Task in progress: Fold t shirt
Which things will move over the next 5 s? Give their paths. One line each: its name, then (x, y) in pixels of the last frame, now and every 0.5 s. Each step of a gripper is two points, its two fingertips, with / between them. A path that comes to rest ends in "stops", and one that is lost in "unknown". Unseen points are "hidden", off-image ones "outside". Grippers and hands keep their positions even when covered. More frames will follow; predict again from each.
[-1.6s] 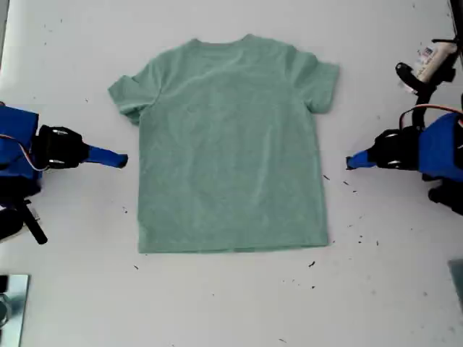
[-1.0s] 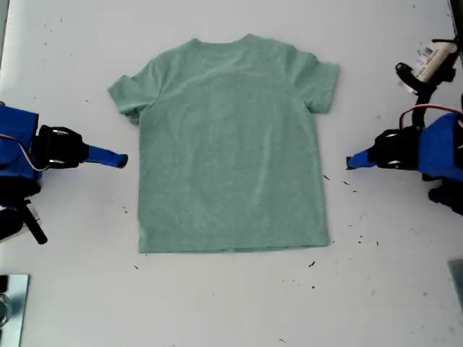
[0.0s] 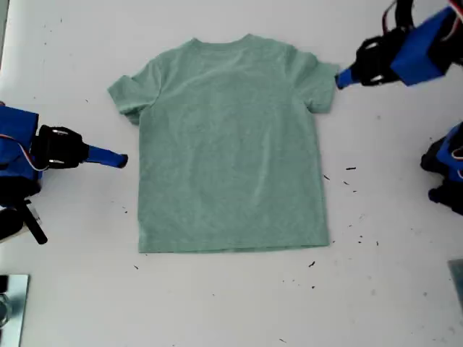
green t-shirt: (228, 142) (228, 142) (230, 141) (243, 133) (243, 136) (239, 141) stops
robot's left gripper: (123, 166)/(123, 166) (123, 166)/(123, 166) (123, 166)/(123, 166) (123, 166)/(123, 166) (123, 166)/(123, 166) (123, 166)/(123, 166) (123, 166)/(123, 166) (123, 167)/(123, 167) (109, 125)/(109, 125) (128, 74)/(146, 72) (142, 83)/(157, 82)
robot's right gripper: (345, 79)/(343, 79) (355, 29)/(323, 37) (348, 62)/(326, 68) (346, 51)/(345, 51) (289, 42)/(289, 42) (245, 93)/(230, 98) (313, 70)/(303, 73) (364, 147)/(362, 147) stops

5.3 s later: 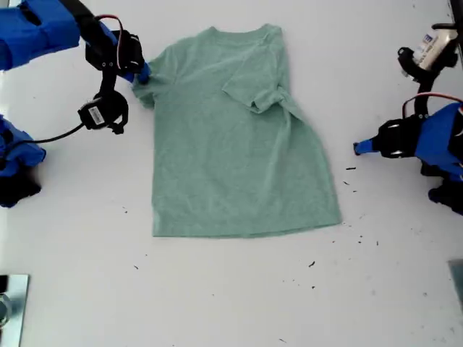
green t-shirt: (234, 138) (228, 133) (235, 142) (235, 142) (235, 142) (235, 142) (239, 142) (243, 142) (250, 142) (245, 141) (239, 140)
robot's left gripper: (148, 88)/(151, 88) (160, 41)/(161, 40) (236, 95)/(242, 96) (172, 54)/(174, 54) (125, 151)/(125, 151) stops
robot's right gripper: (363, 147)/(361, 147) (363, 147)/(361, 147) (363, 147)/(361, 147) (363, 147)/(361, 147) (362, 152)/(360, 152) (343, 159)/(307, 168) (337, 176)/(306, 184) (330, 183)/(329, 183) (322, 170)/(322, 170) (260, 185)/(249, 189) (307, 166)/(284, 175)

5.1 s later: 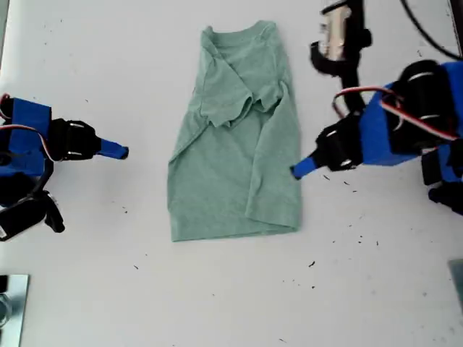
green t-shirt: (239, 140) (239, 140) (239, 140) (239, 140) (224, 142) (226, 141) (233, 139) stops
robot's left gripper: (126, 154)/(126, 154) (120, 168)/(120, 168) (145, 188)/(163, 193) (159, 198)/(180, 204) (163, 196)/(165, 196) (172, 187)/(173, 187) (234, 203)/(246, 208) (174, 143)/(177, 143) (116, 184)/(116, 184) (140, 196)/(155, 198) (180, 215)/(202, 224)
robot's right gripper: (322, 159)/(301, 166) (370, 164)/(368, 164) (366, 163)/(364, 163) (366, 163)/(364, 163) (363, 163)/(361, 163) (362, 161)/(360, 161) (362, 161)/(360, 161) (362, 161)/(360, 161) (362, 161)/(360, 161) (351, 168)/(335, 174) (280, 197)/(256, 207)

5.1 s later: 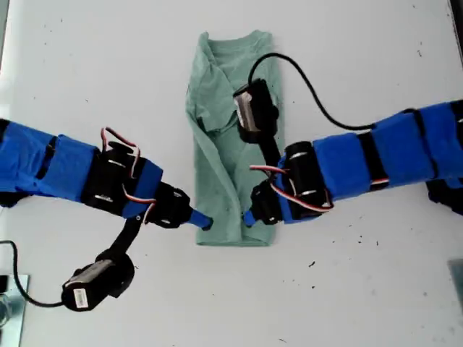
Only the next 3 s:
green t-shirt: (236, 139) (236, 139) (237, 153) (236, 149) (234, 123) stops
robot's left gripper: (182, 216)/(204, 225) (207, 222)/(225, 231) (213, 234)/(213, 235) (218, 220)/(219, 220) (219, 113)/(234, 116) (148, 75)/(164, 70) (126, 155)/(132, 151)
robot's right gripper: (280, 201)/(256, 211) (275, 220)/(266, 224) (271, 235)/(270, 236) (264, 189)/(263, 190) (270, 89)/(254, 89) (344, 82)/(335, 78) (360, 139)/(348, 138)

